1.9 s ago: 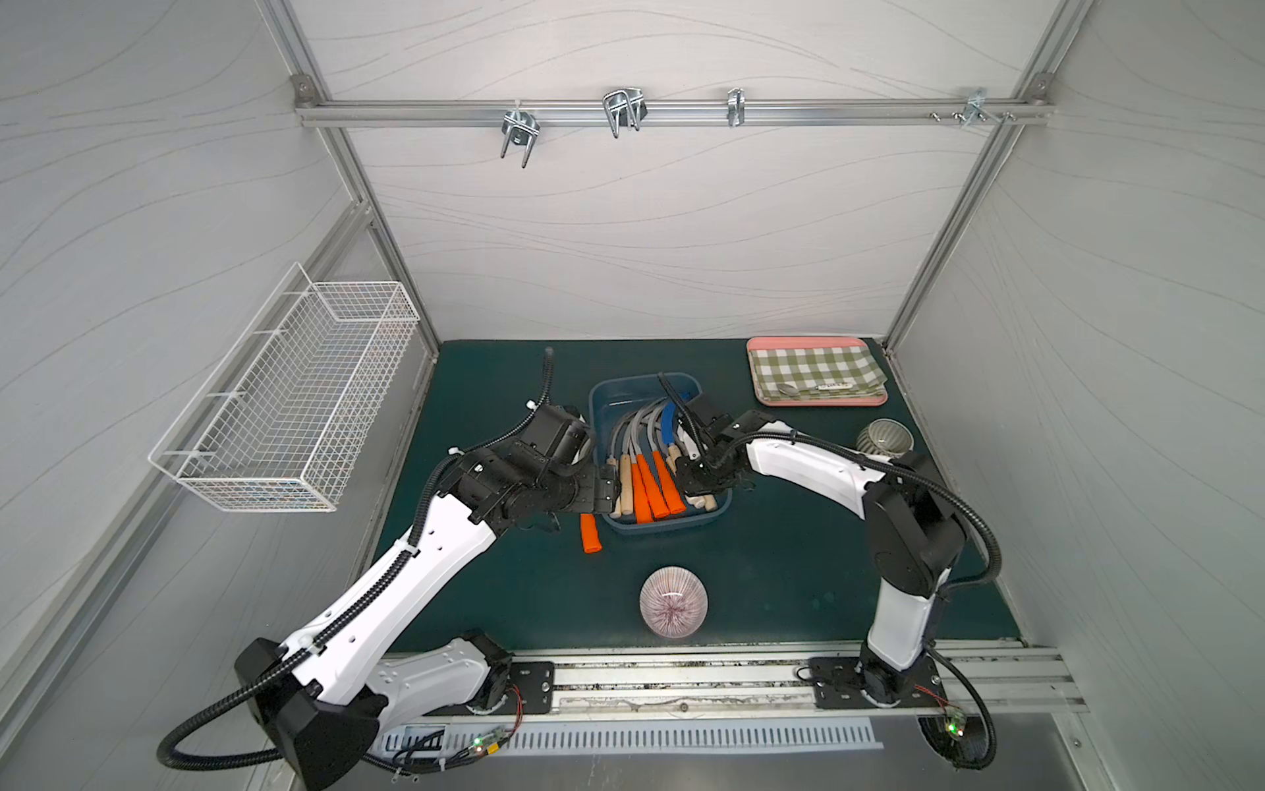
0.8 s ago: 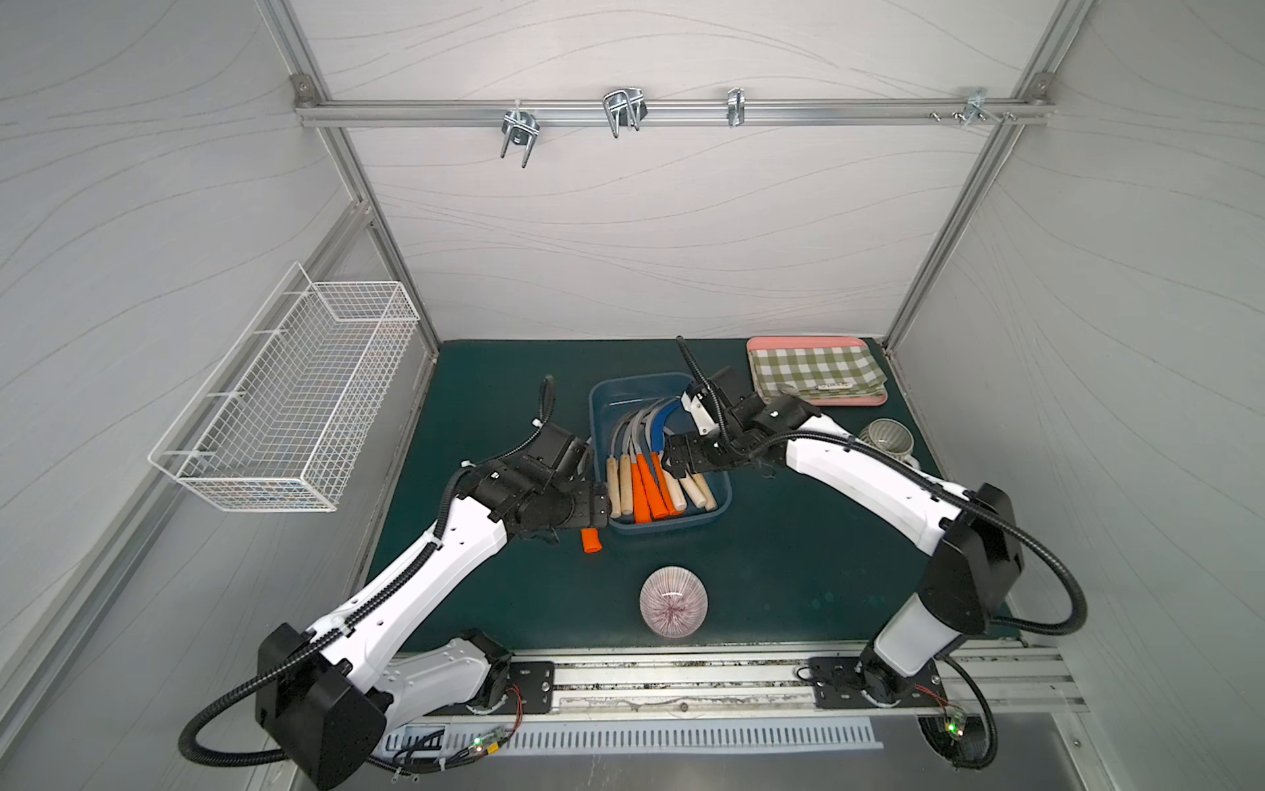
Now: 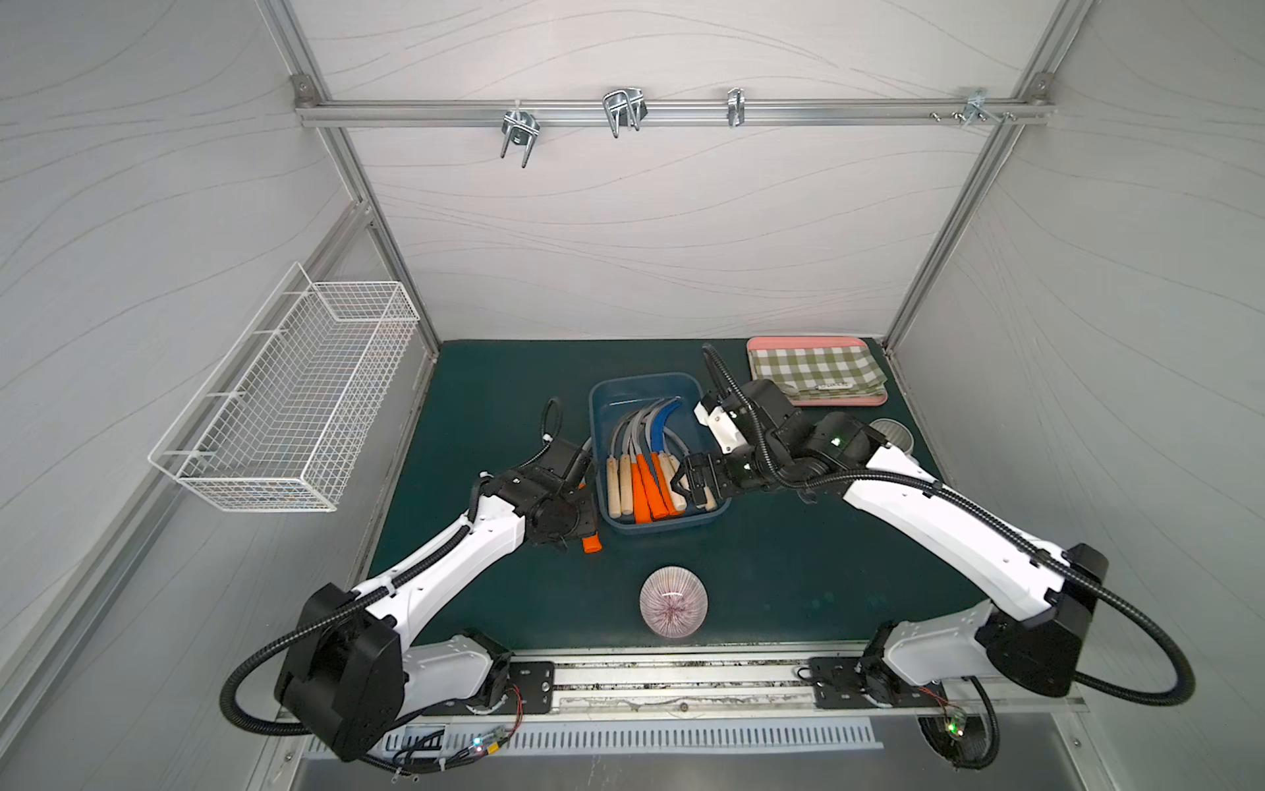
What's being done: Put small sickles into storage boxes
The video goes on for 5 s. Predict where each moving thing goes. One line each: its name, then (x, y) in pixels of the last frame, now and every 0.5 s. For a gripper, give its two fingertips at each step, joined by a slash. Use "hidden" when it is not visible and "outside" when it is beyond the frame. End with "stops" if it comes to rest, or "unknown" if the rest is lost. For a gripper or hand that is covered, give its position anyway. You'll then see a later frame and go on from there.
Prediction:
small sickle with orange handle: (587, 502) (587, 502) (587, 502) (585, 501) (582, 499) (576, 492) (569, 489) (563, 487) (557, 478) (553, 462) (558, 451)
left gripper: (581, 534)/(599, 526) (581, 534)/(601, 528) (579, 534)/(601, 528) (578, 535)/(598, 529) (576, 535)/(594, 529) (572, 529)/(590, 523) (566, 529)/(584, 523) (561, 529)/(579, 523) (553, 522)/(571, 516) (550, 509)/(567, 503) (554, 497)/(572, 491)

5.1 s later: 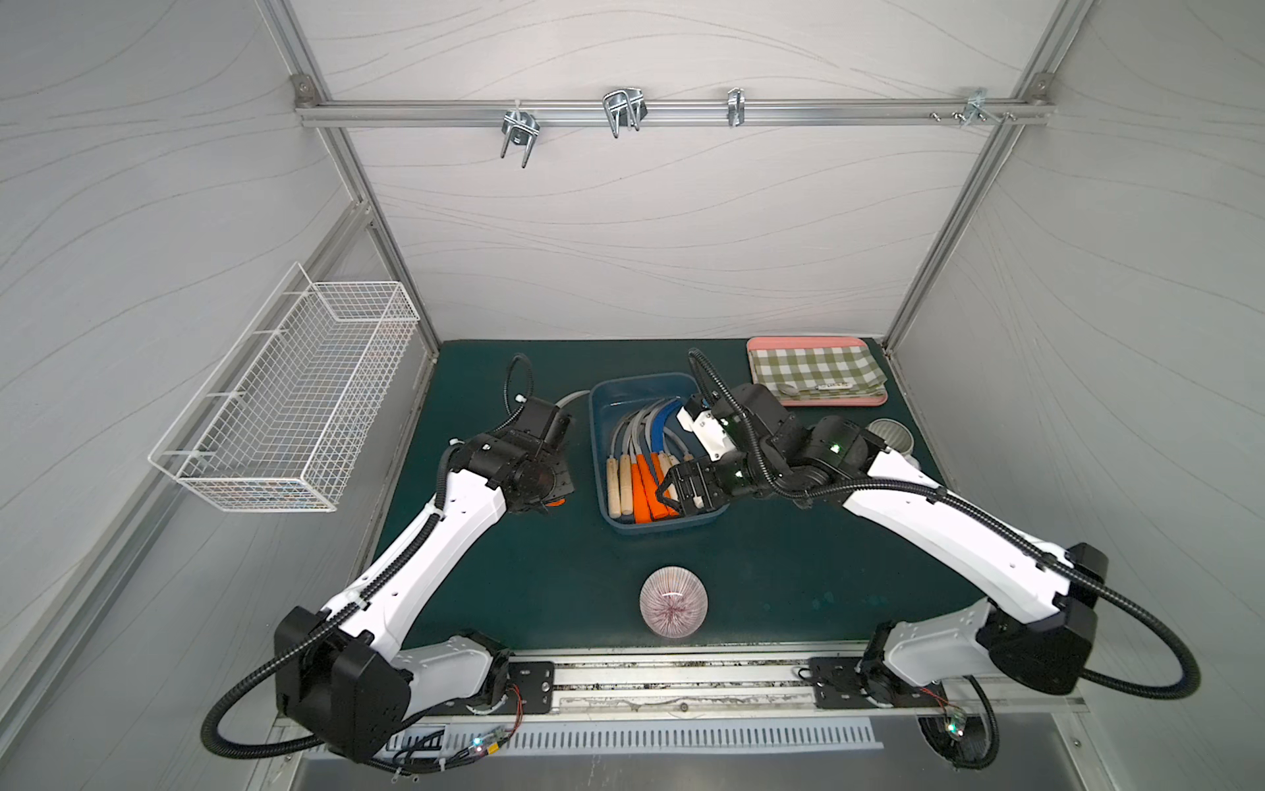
small sickle with orange handle: (559, 449) (587, 446) (615, 443) (577, 457) (571, 469) (571, 469) (573, 457) (567, 447) (565, 437) (609, 451) (632, 460)
left gripper: (555, 494)/(573, 488) (580, 487)/(598, 481) (605, 481)/(623, 473) (579, 477)/(591, 465) (587, 502)/(593, 477) (573, 497)/(585, 485) (561, 486)/(579, 483) (556, 478)/(574, 474) (555, 465)/(573, 461) (594, 470)/(611, 466) (616, 465)/(635, 461)
right gripper: (676, 514)/(656, 492) (690, 509)/(671, 487) (704, 504)/(686, 483) (704, 504)/(686, 484) (702, 510)/(684, 490) (702, 512)/(685, 492) (702, 512)/(684, 492) (702, 512)/(684, 492) (702, 504)/(684, 484) stops

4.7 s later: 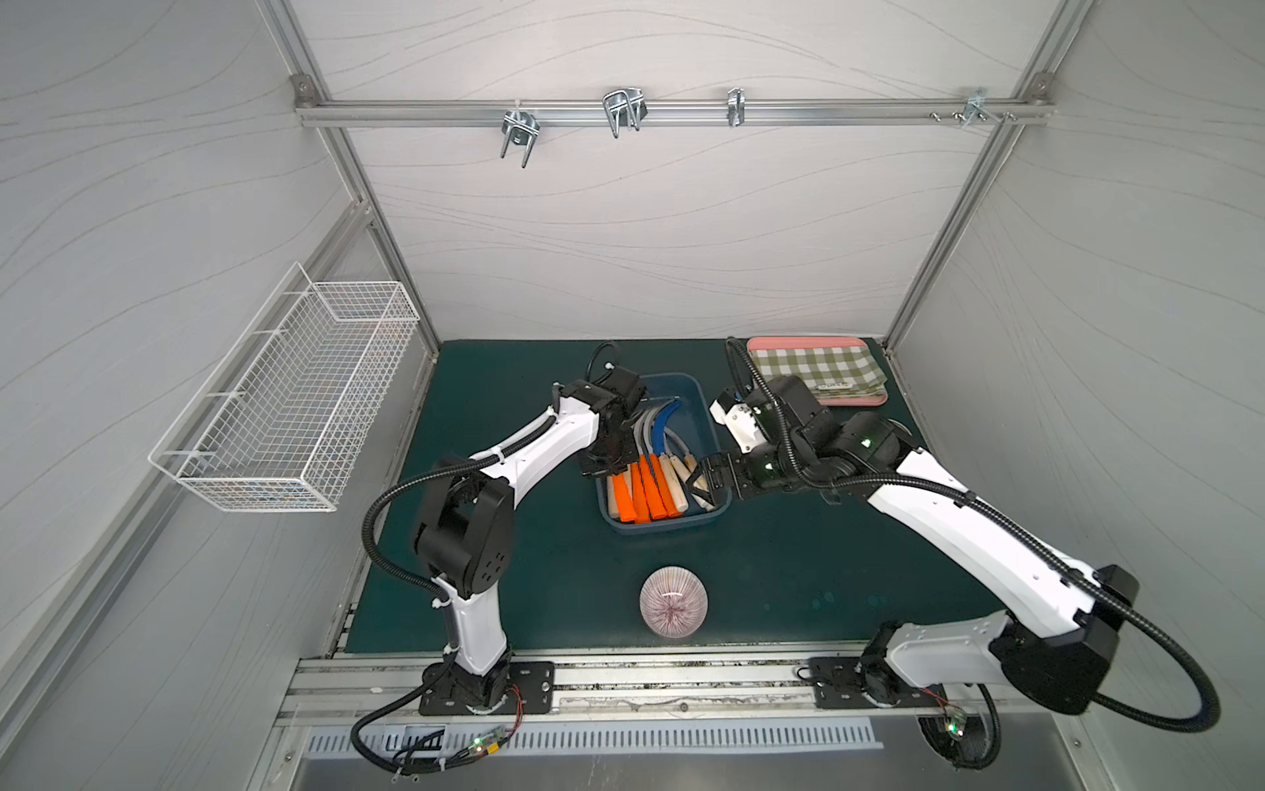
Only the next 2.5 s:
left gripper: (609, 473)/(627, 469) (620, 459)/(641, 455) (605, 458)/(611, 437) (549, 478)/(540, 446) (525, 489)/(514, 457) (539, 484)/(532, 457)
right gripper: (706, 500)/(688, 481) (711, 497)/(694, 477) (729, 474)/(718, 450) (784, 464)/(785, 433) (798, 471)/(800, 442) (795, 477)/(796, 451)

